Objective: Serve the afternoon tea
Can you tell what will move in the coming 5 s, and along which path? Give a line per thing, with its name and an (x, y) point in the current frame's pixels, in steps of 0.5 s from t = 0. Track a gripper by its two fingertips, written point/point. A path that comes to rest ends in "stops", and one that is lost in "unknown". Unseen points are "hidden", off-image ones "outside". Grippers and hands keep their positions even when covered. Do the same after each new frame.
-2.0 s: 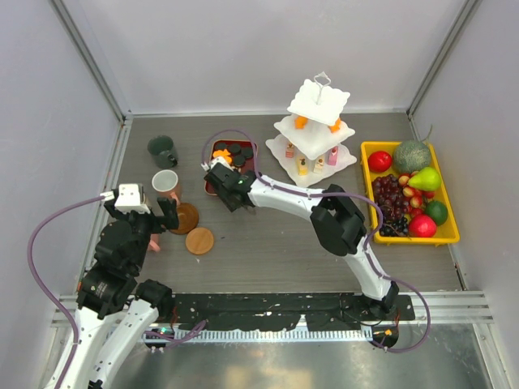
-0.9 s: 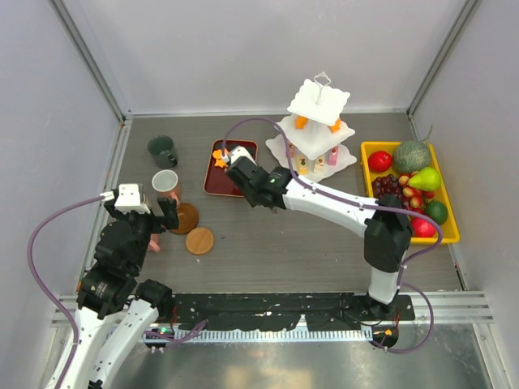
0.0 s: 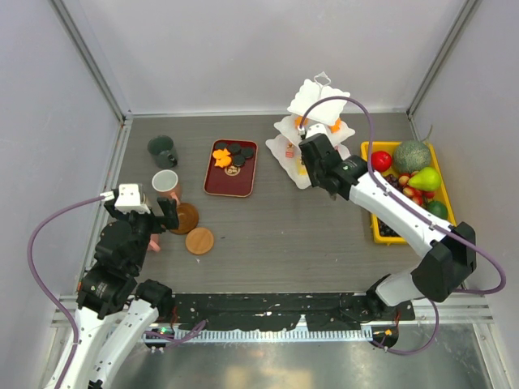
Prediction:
metal tongs: (318, 169) (314, 169) (314, 169) (283, 178) (259, 184) (247, 181) (237, 180) (244, 185) (251, 191) (257, 192) (271, 188)
robot's right gripper: (318, 176)/(327, 172) (313, 176)/(323, 172) (311, 176)/(325, 171) (290, 184)/(304, 176) (253, 197)/(264, 188) (240, 188)/(250, 180) (241, 191)/(251, 182) (243, 194)/(251, 186) (258, 201)/(265, 194) (262, 205)/(268, 198) (270, 194)/(277, 186)

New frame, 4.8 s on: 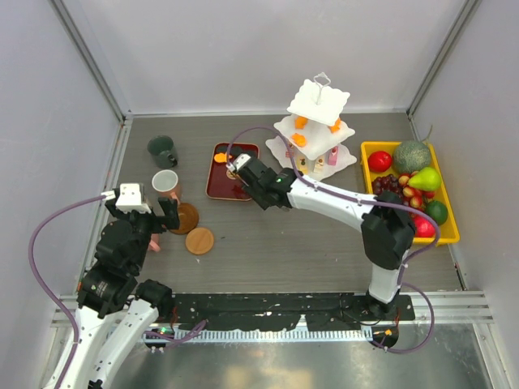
metal tongs: (261, 190) (294, 185) (334, 176) (337, 170) (335, 169) (335, 174) (336, 180) (316, 193) (281, 195) (259, 185) (254, 181)
robot's right gripper: (265, 200)/(272, 192) (293, 192)/(302, 184) (339, 182)/(350, 177) (337, 179)/(348, 174) (335, 178)/(348, 172) (335, 176)/(350, 169) (339, 187)/(355, 180) (320, 204)/(335, 196) (280, 211)/(291, 202) (257, 196)/(268, 187) (258, 194)/(269, 186)

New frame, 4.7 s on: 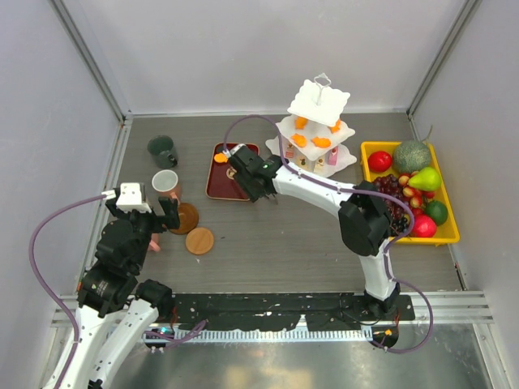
metal tongs: (255, 182) (254, 180) (254, 179) (257, 183) (260, 193) (278, 178) (297, 163) (316, 147) (329, 138) (342, 129) (348, 125)
robot's right gripper: (256, 194)/(267, 186) (261, 195)/(271, 187) (258, 191)/(268, 184) (260, 193)/(268, 187) (265, 208)/(272, 201) (265, 206)/(272, 199) (270, 189)/(278, 181) (313, 159)/(325, 153) (356, 147)/(369, 143) (349, 137)/(361, 133) (348, 136)/(360, 131)

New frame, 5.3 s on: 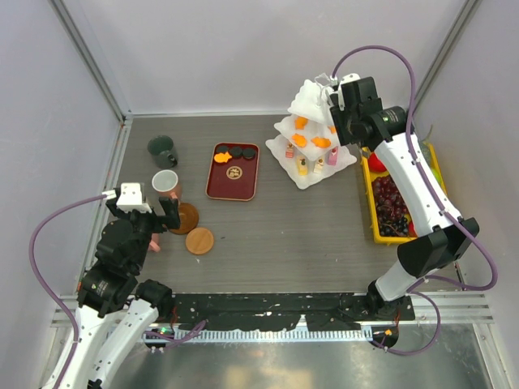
metal tongs: (347, 125) (343, 132) (332, 155) (321, 179) (277, 191) (264, 179) (262, 169) (261, 169) (263, 170) (262, 175) (259, 179)
robot's right gripper: (346, 136)/(361, 131) (347, 136)/(363, 131) (358, 156)/(375, 152) (321, 191)/(335, 184) (275, 204)/(286, 197) (257, 184)/(266, 178) (263, 175)/(273, 169) (261, 178)/(271, 172) (262, 178)/(271, 172) (263, 183)/(272, 176) (261, 193)/(270, 185)

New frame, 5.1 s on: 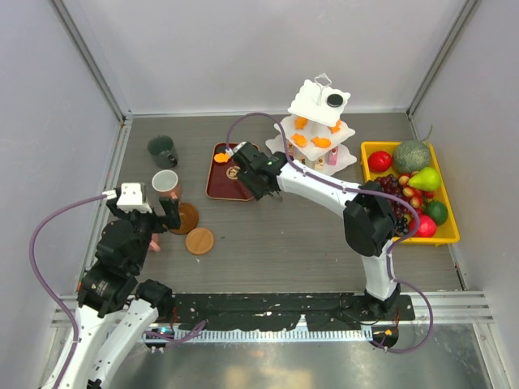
metal tongs: (259, 179) (259, 179) (259, 180) (264, 175) (285, 144) (313, 125) (321, 121) (319, 121) (313, 123) (300, 128) (284, 144)
black sandwich cookie: hidden hidden hidden hidden (270, 104) hidden hidden hidden hidden hidden (307, 94)
robot's right gripper: (261, 192)/(271, 183) (261, 196)/(271, 187) (263, 199)/(271, 192) (266, 191)/(274, 184) (280, 153)/(291, 146) (314, 135)/(326, 130) (320, 129)/(333, 124) (320, 131)/(334, 125) (314, 132)/(330, 125) (302, 133)/(317, 125) (273, 153)/(285, 144)

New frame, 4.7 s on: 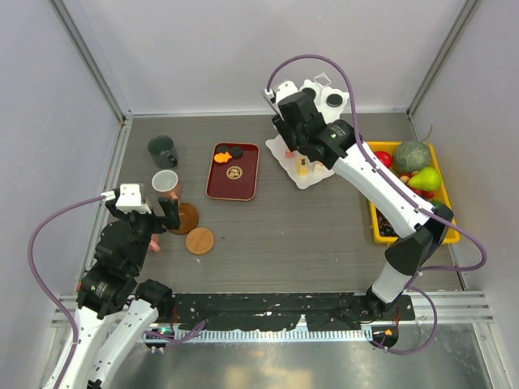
metal tongs: (294, 131) (278, 150) (261, 169) (257, 169) (255, 165) (260, 164) (266, 162) (275, 155) (261, 168) stops
black sandwich cookie: (236, 152) hidden hidden hidden hidden hidden hidden (251, 155) hidden hidden hidden
robot's right gripper: (294, 136)/(308, 127) (265, 164)/(277, 155) (260, 185)/(270, 177) (257, 182)/(267, 174) (256, 176)/(266, 169) (260, 180)/(268, 174) (265, 174)/(273, 168) (275, 165)/(285, 158) (264, 181)/(274, 172) stops

